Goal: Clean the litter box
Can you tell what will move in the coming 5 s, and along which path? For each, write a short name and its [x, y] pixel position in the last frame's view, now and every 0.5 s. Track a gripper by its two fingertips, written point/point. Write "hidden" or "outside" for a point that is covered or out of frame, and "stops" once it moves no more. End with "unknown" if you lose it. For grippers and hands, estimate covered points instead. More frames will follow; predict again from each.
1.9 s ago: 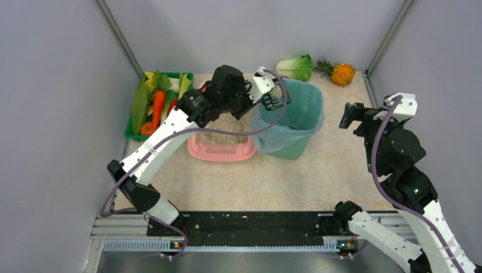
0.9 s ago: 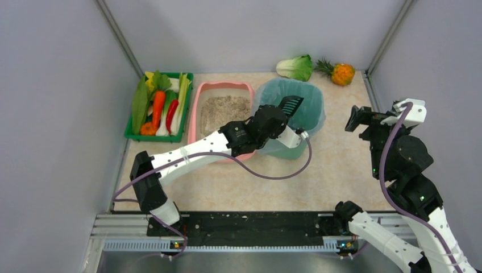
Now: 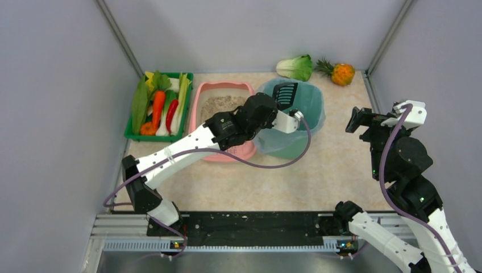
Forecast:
black slotted litter scoop: [282, 98] [276, 88] [232, 64] [223, 88] [215, 113] [214, 122] [214, 122] [214, 120] [214, 117] stops
robot's left gripper: [260, 99]/[260, 105] [255, 98]/[258, 104] [214, 85]/[220, 88] [201, 108]/[207, 109] [207, 128]/[212, 127] [208, 136]/[214, 135] [209, 133]/[214, 132] [211, 128]/[215, 127] [210, 126]/[214, 126] [206, 127]/[211, 128] [203, 122]/[208, 123]

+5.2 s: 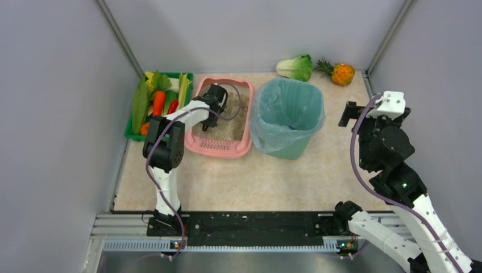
black slotted litter scoop: [213, 114] [214, 111] [214, 106] [214, 99] [216, 102] [218, 106] [219, 108] [222, 109] [224, 110] [225, 109] [220, 113]
robot's left gripper: [204, 123]/[208, 124] [210, 124]/[214, 124] [208, 122]/[213, 123] [209, 121]/[213, 122] [213, 125]/[218, 125] [204, 129]/[209, 130] [202, 129]/[207, 131] [215, 133]/[219, 133] [221, 133]/[225, 133] [223, 133]/[227, 132] [210, 136]/[215, 137]
robot's right gripper: [349, 101]/[381, 105] [351, 102]/[382, 105] [351, 103]/[383, 107] [351, 103]/[382, 107] [348, 103]/[378, 106] [345, 103]/[376, 106] [344, 103]/[375, 105] stops

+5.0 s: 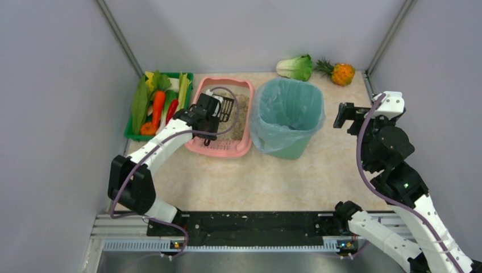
black slotted litter scoop: [220, 113] [218, 113] [219, 111] [237, 103] [257, 94] [277, 85] [283, 85] [285, 87] [286, 88] [284, 92] [282, 96]
robot's left gripper: [208, 135]/[213, 137] [207, 129]/[212, 131] [205, 132]/[211, 134] [209, 115]/[214, 117] [224, 94]/[229, 98] [244, 98]/[248, 104] [249, 90]/[250, 96] [256, 91]/[254, 96] [261, 86]/[259, 90] [257, 90]/[255, 94] [253, 89]/[251, 93]
robot's right gripper: [341, 103]/[371, 105] [341, 102]/[371, 105] [340, 103]/[371, 105] [346, 106]/[376, 109] [348, 108]/[378, 111] [348, 109]/[378, 112] [352, 111]/[382, 115] [356, 113]/[387, 118] stops

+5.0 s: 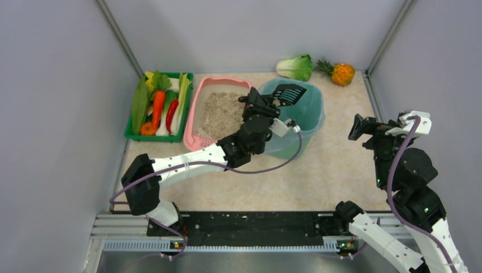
black slotted litter scoop: [282, 96] [282, 91] [282, 88] [282, 83] [271, 70] [229, 66] [209, 83] [209, 99] [211, 107] [225, 92] [249, 75]
robot's left gripper: [253, 89]/[251, 93] [254, 82]/[253, 87] [251, 81]/[250, 85] [250, 83]/[251, 88] [241, 86]/[245, 92] [208, 93]/[214, 96] [195, 112]/[201, 113] [194, 124]/[199, 125] [196, 134]/[202, 135] [199, 116]/[204, 120] [219, 84]/[221, 90]
robot's right gripper: [358, 113]/[388, 118] [356, 112]/[387, 117] [354, 111]/[384, 116] [354, 111]/[384, 116] [351, 110]/[381, 115] [346, 106]/[375, 110] [340, 104]/[369, 107] [340, 103]/[369, 107] [337, 105]/[367, 107] [335, 105]/[364, 107] [343, 107]/[372, 110]

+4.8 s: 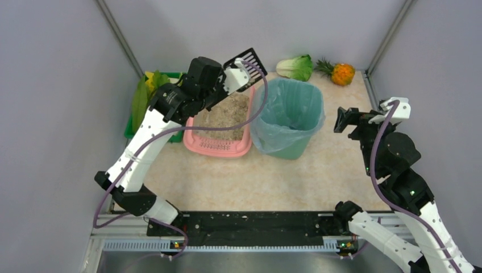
black slotted litter scoop: [242, 73] [263, 79] [284, 85] [285, 90] [282, 89] [281, 88] [282, 87] [268, 58] [241, 74] [233, 92] [228, 100]
robot's left gripper: [211, 89]/[215, 95] [235, 79]/[235, 85] [257, 78]/[255, 82] [254, 79]/[252, 84] [253, 81]/[251, 86] [251, 83]/[250, 88] [253, 86]/[252, 91] [235, 68]/[239, 74] [214, 99]/[219, 103] [203, 119]/[208, 122] [210, 121]/[214, 125]
robot's right gripper: [340, 106]/[369, 109] [351, 109]/[381, 114] [357, 114]/[388, 119] [359, 114]/[390, 120] [362, 117]/[393, 123] [354, 115]/[384, 119] [353, 114]/[383, 118] [352, 113]/[382, 117] [345, 111]/[375, 115] [340, 110]/[369, 112] [300, 97]/[324, 92]

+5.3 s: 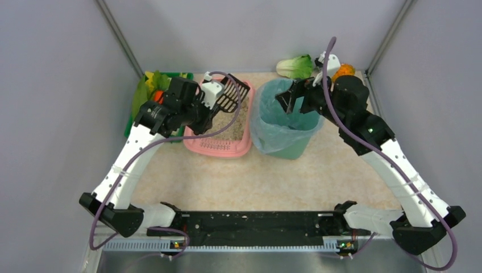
black slotted litter scoop: [228, 98] [217, 112] [212, 118] [209, 122] [209, 125] [213, 125] [218, 123] [221, 120] [223, 114] [225, 107] [226, 99]
robot's left gripper: [207, 122]/[211, 125] [198, 131]/[204, 134] [197, 133]/[202, 135] [194, 136]/[199, 138] [193, 138]/[197, 140] [196, 135]/[200, 138] [206, 135]/[210, 137] [210, 136]/[214, 137] [213, 134]/[218, 135] [219, 133]/[223, 134] [220, 123]/[224, 124]
robot's right gripper: [276, 95]/[297, 89] [281, 101]/[301, 96] [302, 102]/[325, 98] [302, 105]/[326, 101] [303, 107]/[327, 104] [305, 108]/[330, 104] [306, 107]/[332, 103] [308, 106]/[333, 103] stops

